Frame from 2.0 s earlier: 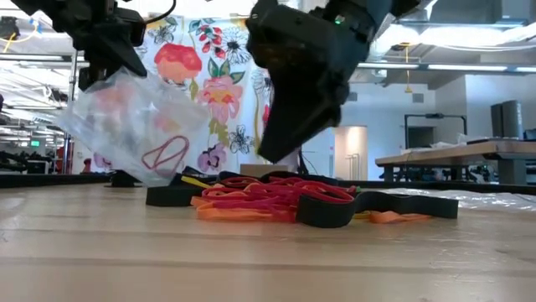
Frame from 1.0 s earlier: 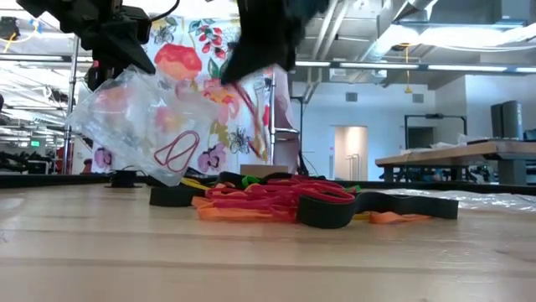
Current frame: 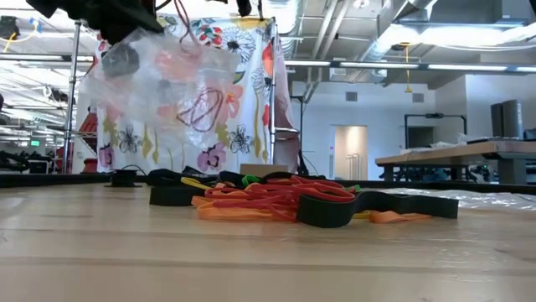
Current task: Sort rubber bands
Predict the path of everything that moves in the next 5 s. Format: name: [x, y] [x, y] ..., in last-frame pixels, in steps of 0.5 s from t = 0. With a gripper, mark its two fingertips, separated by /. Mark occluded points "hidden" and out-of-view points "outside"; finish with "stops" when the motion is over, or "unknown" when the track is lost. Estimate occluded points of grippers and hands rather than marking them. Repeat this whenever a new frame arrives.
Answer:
clear plastic bag: [161, 86] [150, 59] [151, 59] [153, 57] [167, 31] [151, 73] [156, 88] [137, 125] stops
thin red rubber band: [202, 110] [190, 94] [188, 95] [190, 93] [212, 59] [186, 111] [195, 117] [173, 157] stops
thin red rubber band: [180, 18] [190, 56] [193, 67] [182, 67] [190, 36] [171, 95] [171, 112] [150, 153] [155, 151] stops
thin red rubber band: [297, 182] [297, 182] [297, 182] [297, 182] [297, 182] [297, 182] [297, 182] [298, 182] [299, 183] [318, 105] [310, 105]
thick red rubber band: [293, 185] [293, 185] [293, 185] [293, 185] [293, 185] [293, 185] [293, 185] [293, 185] [293, 185] [297, 99] [286, 74]
yellow rubber band: [196, 184] [196, 184] [196, 184] [196, 184] [196, 184] [196, 184] [196, 184] [197, 184] [200, 184] [282, 136] [303, 92]
green rubber band: [253, 180] [253, 180] [253, 180] [253, 180] [253, 180] [253, 180] [253, 180] [253, 180] [253, 180] [262, 171] [293, 184]
robot's left gripper: [163, 33]/[163, 33] [161, 7]/[161, 7] [164, 11]/[164, 11] [164, 12]/[164, 12] outside [171, 16]/[171, 16] [155, 48]/[155, 48] [150, 77]/[150, 77] [152, 74]/[152, 74] stops
robot's right gripper: outside [194, 32]/[194, 32] [197, 39]/[198, 40] [196, 23]/[204, 32] [239, 19]/[245, 24] [240, 9]/[245, 15] [279, 88]/[282, 94] [280, 143]/[286, 148] [294, 200]/[300, 198] [287, 43]/[287, 43] [299, 29]/[299, 30]

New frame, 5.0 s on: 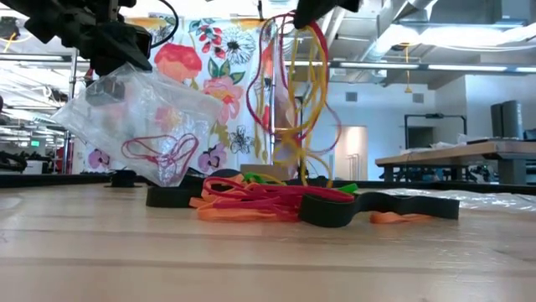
thin red rubber band: [310, 105] [282, 173] [281, 178] [281, 178] [281, 178] [282, 174] [294, 146] [306, 118] [286, 144] [264, 178] [264, 178]
thick red rubber band: [286, 74] [277, 171] [275, 179] [275, 179] [275, 180] [276, 175] [285, 138] [293, 101] [288, 134] [281, 178] [281, 178]
yellow rubber band: [303, 92] [274, 179] [272, 184] [274, 184] [276, 185] [277, 179] [282, 141] [287, 102] [284, 137] [281, 183] [281, 183]
green rubber band: [293, 184] [301, 186] [301, 186] hidden hidden hidden hidden [285, 63] [291, 121] [300, 173] [301, 174]
wide black rubber band: [247, 177] [247, 177] [247, 177] [247, 177] [247, 177] [249, 172] [261, 133] [273, 94] [249, 129] [224, 176] [224, 176]
robot's right gripper: [299, 29]/[299, 30] [299, 35]/[300, 38] [276, 143]/[277, 143] [291, 201]/[291, 201] [273, 43]/[273, 43] [301, 180]/[304, 170] [307, 183]/[307, 182] [289, 48]/[289, 48] [268, 66]/[273, 72] [262, 96]/[266, 106] [242, 150]/[244, 151]

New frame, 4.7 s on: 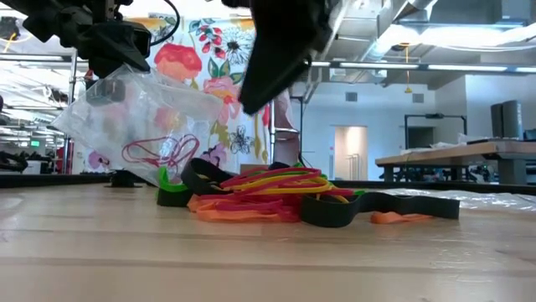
thin red rubber band: [264, 178] [265, 178] [266, 179] [265, 154] [263, 113] [290, 80] [297, 99] [309, 138] hidden hidden hidden
thick red rubber band: [281, 178] [282, 179] [283, 179] [289, 181] [299, 184] stops
yellow rubber band: [281, 183] [281, 184] [281, 184] [278, 180] [273, 173] [289, 185] [293, 188] stops
robot's right gripper: [246, 110]/[249, 117] [237, 167]/[238, 166] [238, 185]/[239, 184] [236, 146]/[236, 146] [257, 80]/[257, 80] [291, 51]/[291, 51] [293, 61]/[293, 61] [314, 117]/[316, 112] [331, 143]/[332, 136] [340, 169]/[345, 169] [340, 187]/[346, 186]

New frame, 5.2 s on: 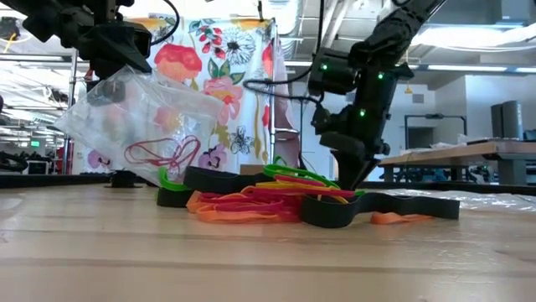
clear plastic bag: [141, 123] [139, 122] [141, 122] [156, 112] [152, 86] [136, 87] [156, 91] [150, 90] [154, 89] [144, 83] [139, 78]
thin red rubber band: [179, 157] [178, 157] [179, 157] [193, 144] [197, 117] [174, 126] [199, 124] [192, 126] [195, 121] [180, 125] [170, 125]
thin red rubber band: [155, 152] [153, 153] [155, 153] [169, 138] [166, 114] [147, 117] [173, 120] [162, 120] [165, 119] [150, 115] [142, 110]
thin red rubber band: hidden hidden [286, 105] [205, 15] [151, 27] [172, 52] [186, 64] [187, 65] [181, 56] [176, 63] [180, 78]
robot's left gripper: [150, 73]/[150, 73] [148, 72]/[148, 72] [152, 72]/[152, 72] [161, 60]/[161, 60] [154, 35]/[154, 35] [152, 33]/[152, 33] [157, 38]/[157, 38] [156, 37]/[156, 37] [155, 37]/[155, 37] [156, 34]/[156, 34] [165, 25]/[165, 25]
robot's right gripper: [343, 199]/[348, 197] [352, 191]/[352, 191] [283, 75]/[283, 75] [211, 7]/[211, 7] [166, 12]/[166, 12] [187, 60]/[187, 60] [194, 50]/[194, 50] [204, 49]/[204, 49] [180, 21]/[180, 21] [182, 47]/[182, 47] [185, 57]/[186, 58]

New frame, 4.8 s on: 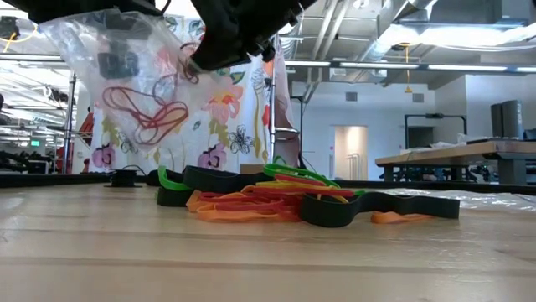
clear plastic bag: [134, 74] [148, 84] [147, 100] [108, 51] [68, 6] [95, 17] [163, 44] [159, 77] [155, 110] [149, 133] [141, 141]
thin red rubber band: [162, 122] [182, 129] [183, 142] [131, 75] hidden hidden [205, 81] [196, 112] [186, 144] [178, 164] [172, 165]
thin red rubber band: [134, 106] [154, 117] [155, 133] [110, 68] hidden hidden [183, 71] [174, 107] [166, 143] [157, 167] [148, 172]
thin red rubber band: [176, 75] [186, 82] [183, 94] [135, 45] hidden hidden [199, 46] [192, 85] [184, 124] [179, 148] [176, 151]
robot's left gripper: [163, 18]/[163, 18] [168, 34]/[168, 34] [164, 43]/[164, 43] [123, 15]/[123, 15] outside [112, 92]/[112, 92] [171, 12]/[171, 12] [163, 27]/[163, 27] [159, 66]/[159, 66] [161, 96]/[161, 96] [146, 104]/[146, 104]
robot's right gripper: [191, 71]/[191, 71] [201, 67]/[207, 68] [195, 35]/[201, 38] [242, 58]/[249, 58] [226, 37]/[234, 42] [232, 19]/[239, 25] [258, 48]/[264, 50] outside/[215, 1] [221, 42]/[223, 46] [236, 63]/[238, 66] [279, 108]/[282, 110]

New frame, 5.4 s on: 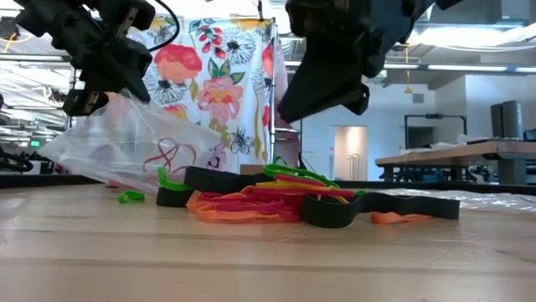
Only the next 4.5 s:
thick red rubber band: [303, 185] [303, 185] [303, 185] [303, 185] [303, 185] [306, 186] [309, 184] [313, 163] [317, 142] [319, 130]
green rubber band: [300, 175] [300, 175] [300, 175] [300, 175] [300, 175] [300, 175] [302, 175] [306, 174] [311, 172] [313, 171]
robot's right gripper: [282, 115]/[284, 119] [268, 136]/[271, 139] [260, 126]/[264, 129] [256, 112]/[260, 116] [284, 174]/[287, 174] [300, 185]/[302, 185] [301, 185]/[302, 186] [302, 222]/[303, 221] [314, 142]/[314, 142] [284, 54]/[284, 54]

